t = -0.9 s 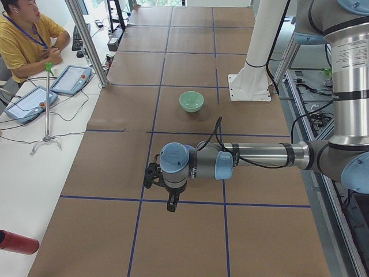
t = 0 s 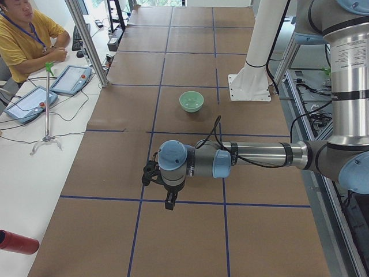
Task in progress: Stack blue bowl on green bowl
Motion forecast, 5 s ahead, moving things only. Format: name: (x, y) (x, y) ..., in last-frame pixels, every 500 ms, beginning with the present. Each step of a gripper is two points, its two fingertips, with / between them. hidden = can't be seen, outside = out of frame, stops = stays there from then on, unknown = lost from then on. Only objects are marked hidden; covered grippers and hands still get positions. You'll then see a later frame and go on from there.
blue bowl: hidden (183, 163) (183, 163) (182, 162) (179, 160) (179, 139) (179, 117) (180, 100) (185, 95) (188, 95) (189, 98)
black robot gripper: (169, 209)/(171, 204) (170, 194)/(171, 188) (174, 186)/(175, 180) (178, 180)/(179, 174) (179, 175)/(179, 172) (180, 152)/(181, 149) (181, 127)/(182, 125) (184, 109)/(184, 107) (190, 103)/(190, 101) (193, 103)/(193, 101) (193, 106)/(193, 103)

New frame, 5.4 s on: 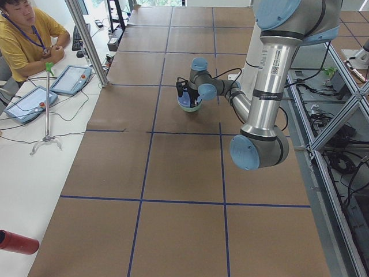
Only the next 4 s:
black robot gripper: (194, 107)/(194, 104) (187, 114)/(187, 110) (180, 120)/(181, 116) (174, 128)/(175, 124) (174, 159)/(174, 154) (173, 190)/(174, 184) (173, 215)/(174, 209) stops

